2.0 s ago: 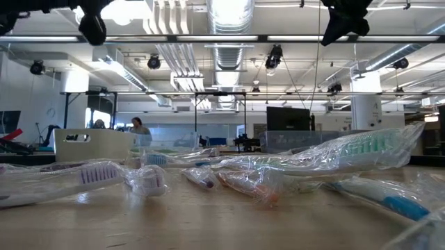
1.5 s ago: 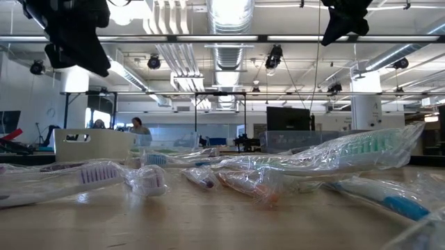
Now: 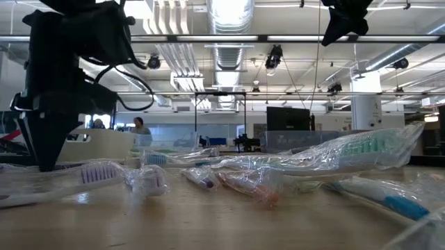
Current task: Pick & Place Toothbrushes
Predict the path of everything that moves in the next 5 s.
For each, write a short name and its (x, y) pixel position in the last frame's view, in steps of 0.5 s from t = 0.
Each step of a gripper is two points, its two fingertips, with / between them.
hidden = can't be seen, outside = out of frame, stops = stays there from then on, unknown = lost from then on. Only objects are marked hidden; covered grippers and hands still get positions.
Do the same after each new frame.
dark purple wrapped toothbrush: (75, 167) (74, 167) (24, 161) (112, 103) (200, 45) (254, 11) (267, 5) stops
robot's left gripper: (39, 168)/(45, 171) (39, 182)/(41, 184) (14, 157)/(14, 156) (103, 88)/(102, 87) (204, 33)/(203, 34) (243, 10)/(243, 11) (253, 5)/(252, 7) (252, 6)/(251, 8) (252, 7)/(251, 8) (255, 4)/(253, 9) outside/(248, 12)
robot's right gripper: (323, 46)/(323, 46) (323, 46)/(323, 46) (323, 46)/(323, 46) (321, 43)/(321, 43) (310, 27)/(310, 27) (296, 6)/(296, 7) outside/(289, 4) outside/(272, 14) outside/(266, 11) (266, 5)/(267, 7) (267, 4)/(267, 6)

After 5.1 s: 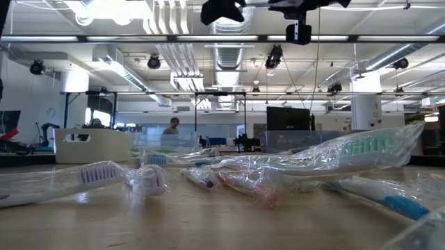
dark purple wrapped toothbrush: (268, 5) (296, 67) (302, 108) (304, 123) (304, 134) (301, 142) (300, 145) stops
robot's left gripper: (242, 4)/(241, 18) (221, 5)/(226, 2) outside outside outside outside outside outside outside (191, 3)/outside (192, 14)/outside
robot's right gripper: (268, 5)/(268, 7) (298, 70)/(299, 71) (313, 110)/(313, 111) (316, 131)/(316, 131) (312, 136)/(312, 136) (309, 142)/(309, 142) (308, 146)/(309, 146) (310, 145)/(312, 145) (307, 122)/(309, 123) (298, 74)/(299, 78) (297, 43)/(297, 43)

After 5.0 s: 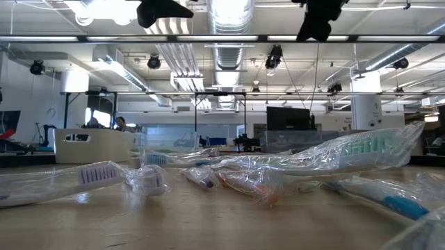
green-handled wrapped toothbrush: (426, 235) (426, 235) (426, 235) (426, 235) (426, 235) (426, 235) (426, 235) (422, 232) (416, 229) (405, 210) (371, 133)
blue-handled wrapped toothbrush: (379, 194) (379, 194) (379, 194) (379, 194) (379, 194) (379, 194) (379, 194) (376, 194) (372, 194) (366, 193) (352, 192)
robot's right gripper: (297, 43)/(297, 43) (306, 16)/(306, 17) outside outside (427, 30)/(429, 31) outside outside outside outside outside outside

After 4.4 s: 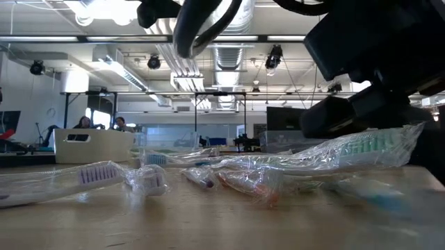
green-handled wrapped toothbrush: (412, 226) (378, 149) (344, 72) (312, 12) (296, 16) (299, 6) (294, 3) (268, 4) (243, 5) hidden hidden
blue-handled wrapped toothbrush: (369, 193) (355, 193) (341, 192) (330, 192) stops
robot's left gripper: (192, 15)/outside (192, 15)/outside (192, 15)/outside (192, 14)/outside (192, 15)/outside (192, 15)/outside (192, 14)/outside (192, 15)/outside (195, 5)/outside outside outside
robot's right gripper: outside outside (426, 33)/(422, 34) (357, 33)/(355, 35) (353, 42)/(351, 43) (313, 16)/(312, 17) (308, 10)/(307, 11) (339, 27)/(338, 27) (295, 36)/(294, 36) (247, 4)/(247, 4) (246, 3)/(246, 3)

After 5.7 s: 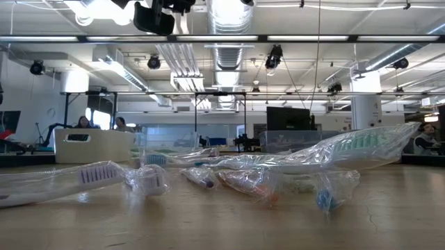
green-handled wrapped toothbrush: hidden hidden (164, 32) (144, 98) (153, 113) (160, 127) (162, 136) (163, 141) stops
robot's left gripper: outside outside (179, 40)/(180, 37) (136, 103)/(136, 103) (146, 121)/(146, 122) (149, 131)/(150, 132) (148, 140)/(148, 140) (149, 145)/(149, 145) (153, 135)/(154, 136) (180, 99)/(184, 94) outside
robot's right gripper: (245, 2)/(243, 0) outside outside (300, 3)/(311, 3) (294, 22)/(306, 21) (299, 19)/(310, 18) (300, 19)/(311, 18) (300, 19)/(311, 18) (302, 20)/(312, 18) (300, 19)/(311, 18) outside

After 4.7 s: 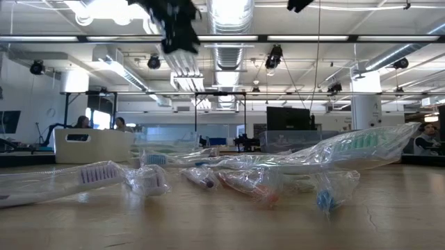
robot's left gripper: (197, 54)/(199, 45) outside outside outside outside outside outside outside (180, 9)/outside (207, 16)/(205, 0) (225, 36)/(228, 21)
robot's right gripper: (291, 12)/(298, 14) outside outside outside (332, 18)/(332, 18) (334, 38)/(334, 38) (333, 38)/(333, 39) (333, 37)/(333, 38) (333, 37)/(332, 38) (327, 30)/(327, 30) (319, 7)/(318, 8)

